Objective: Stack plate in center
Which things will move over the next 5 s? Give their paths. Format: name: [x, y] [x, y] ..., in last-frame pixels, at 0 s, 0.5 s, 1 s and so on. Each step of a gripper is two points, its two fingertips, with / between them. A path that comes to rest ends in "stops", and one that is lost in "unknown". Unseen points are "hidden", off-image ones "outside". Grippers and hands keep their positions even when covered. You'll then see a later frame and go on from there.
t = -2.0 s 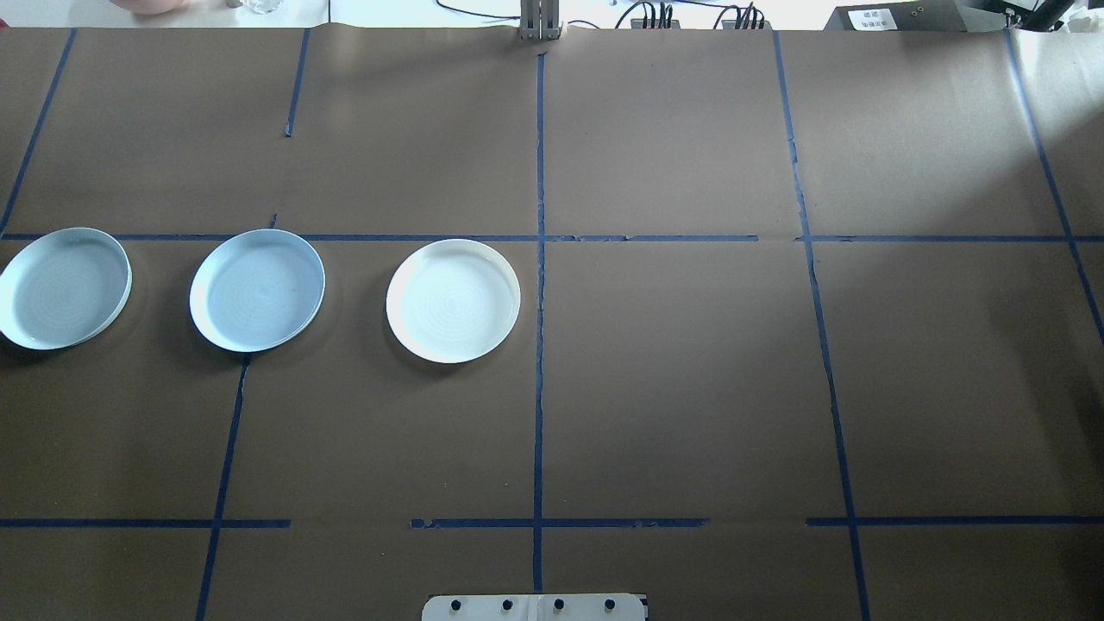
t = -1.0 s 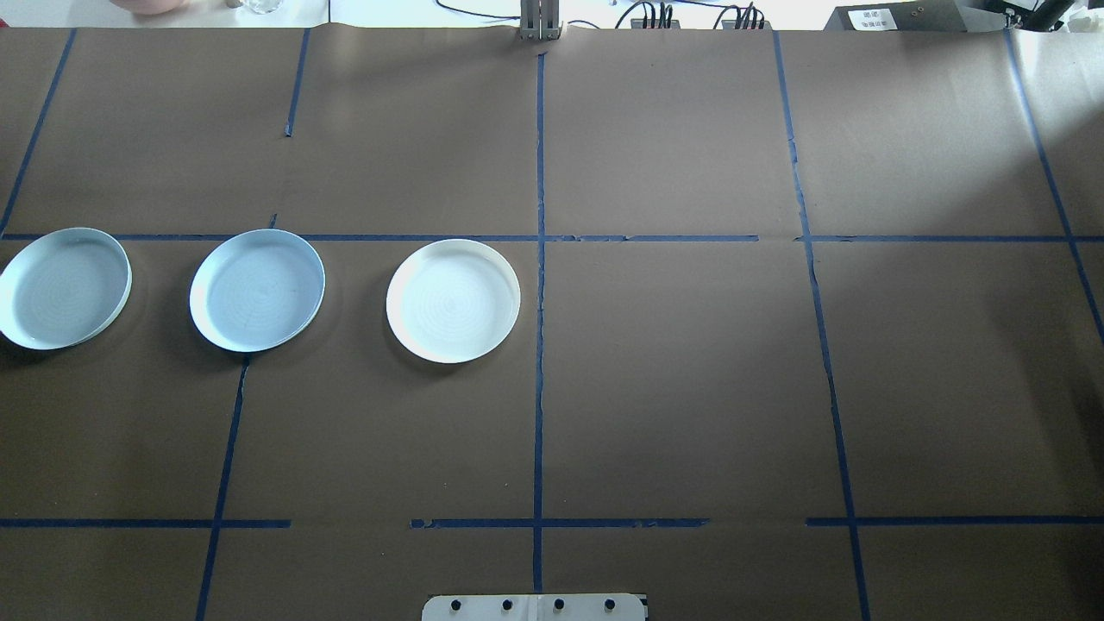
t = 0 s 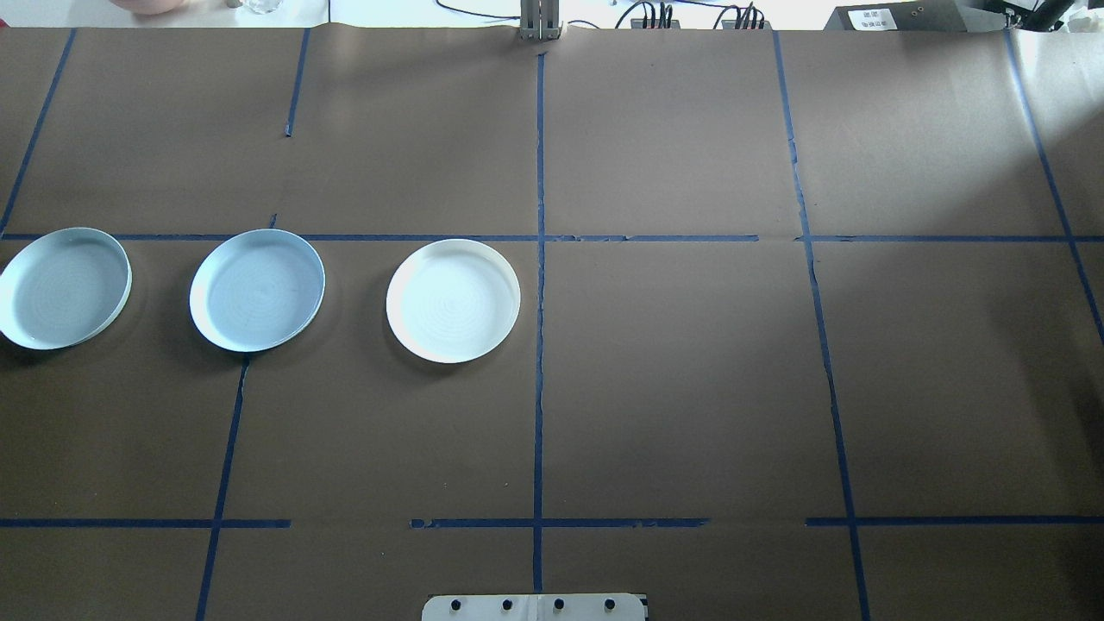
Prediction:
pale blue plate: [64, 288] [64, 288] [64, 288] [62, 288] [53, 289] [46, 277] [119, 243] [214, 255] [248, 264] [261, 276] [254, 282]
robot gripper: outside outside [38, 276]/[4, 287] [38, 279]/[10, 290] outside outside [66, 235]/[60, 240] [162, 245]/[157, 250] [197, 253]/[191, 258] [209, 264]/[204, 269] [203, 271]/[198, 275]

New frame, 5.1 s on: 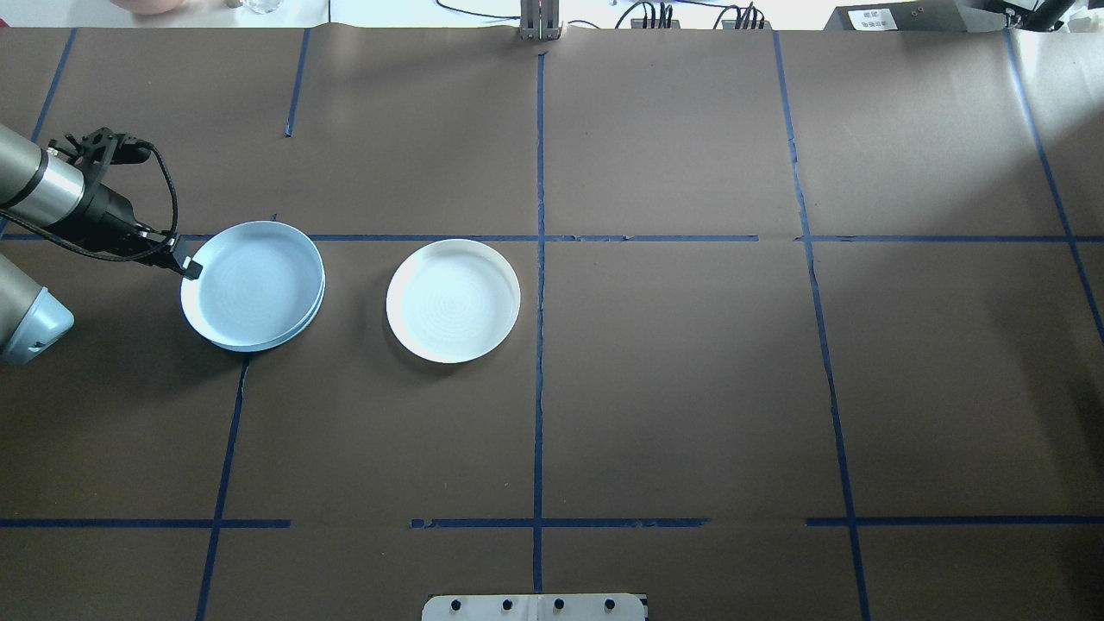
robot gripper: [200, 273]/[195, 276] [191, 279]/[186, 283] [187, 277]/[182, 281] [187, 275]/[182, 279] [188, 272]/[183, 277] [190, 269]/[184, 273] [200, 267]/[174, 274] [239, 244]/[189, 249] [316, 238]/[264, 248] [384, 257]/[331, 273] [410, 278]/[356, 294]

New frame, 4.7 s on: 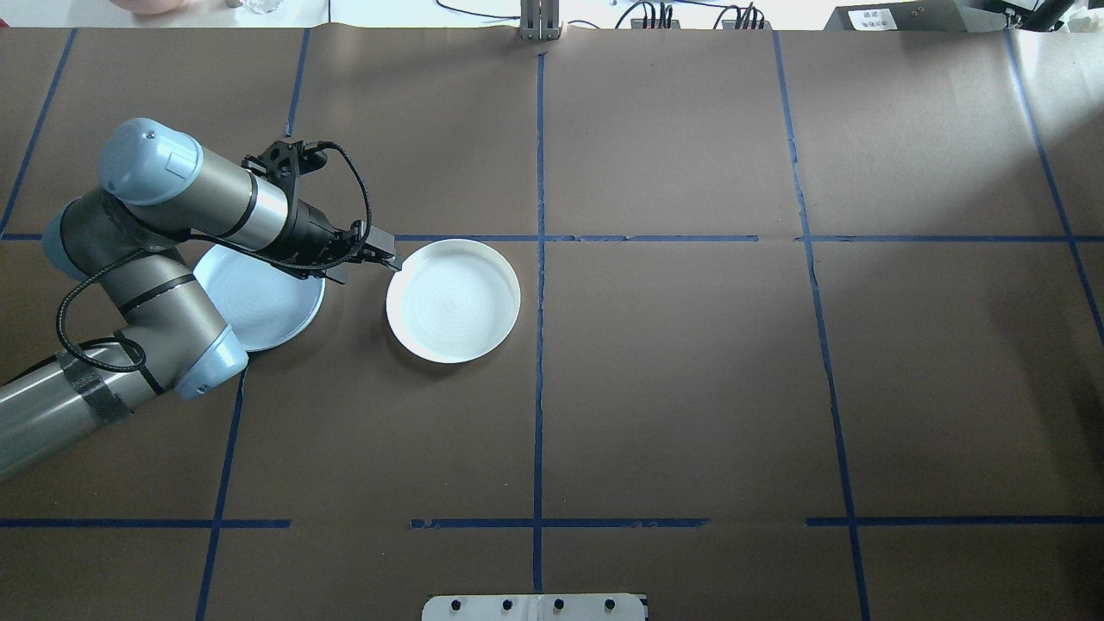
white plate: [454, 300] [454, 300] [454, 300] [454, 298] [459, 279] [357, 231] [266, 250] [248, 261] [245, 264] [245, 267] [251, 280]
robot gripper: [400, 267]/[347, 285] [417, 285]/[363, 301] [416, 298]/[376, 312] [409, 301]/[398, 306] [400, 285]/[395, 288] [295, 233]/[290, 238] [204, 246]/[199, 249] [187, 254]/[182, 259] [186, 257]/[179, 262] stops

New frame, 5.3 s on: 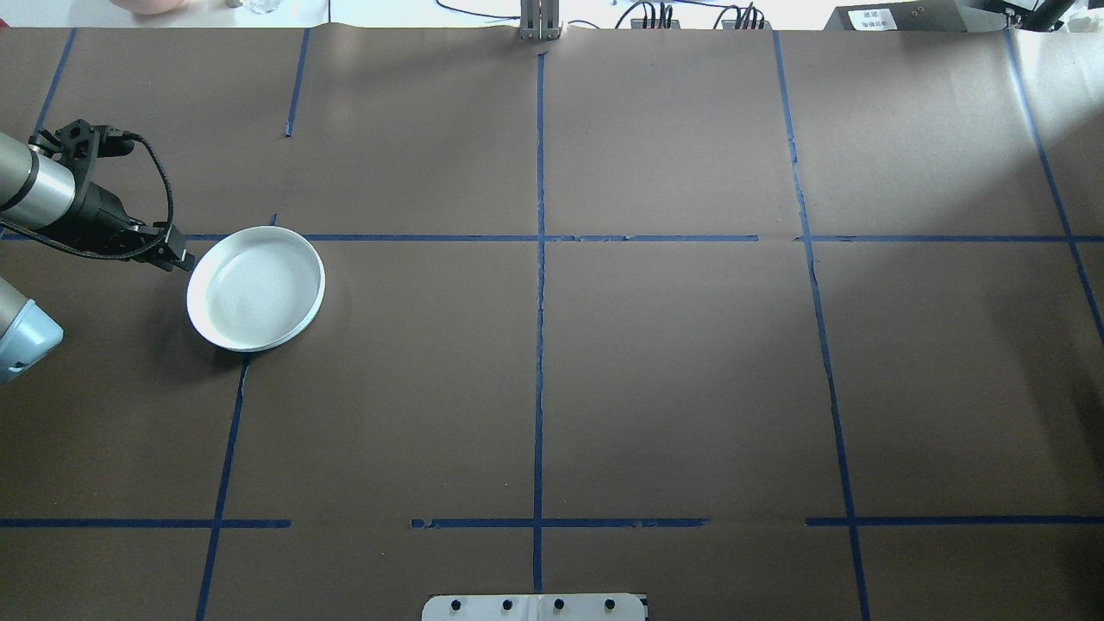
robot gripper: [195, 264]/[174, 271] [187, 248]/[136, 254] outside outside outside outside outside outside outside outside outside

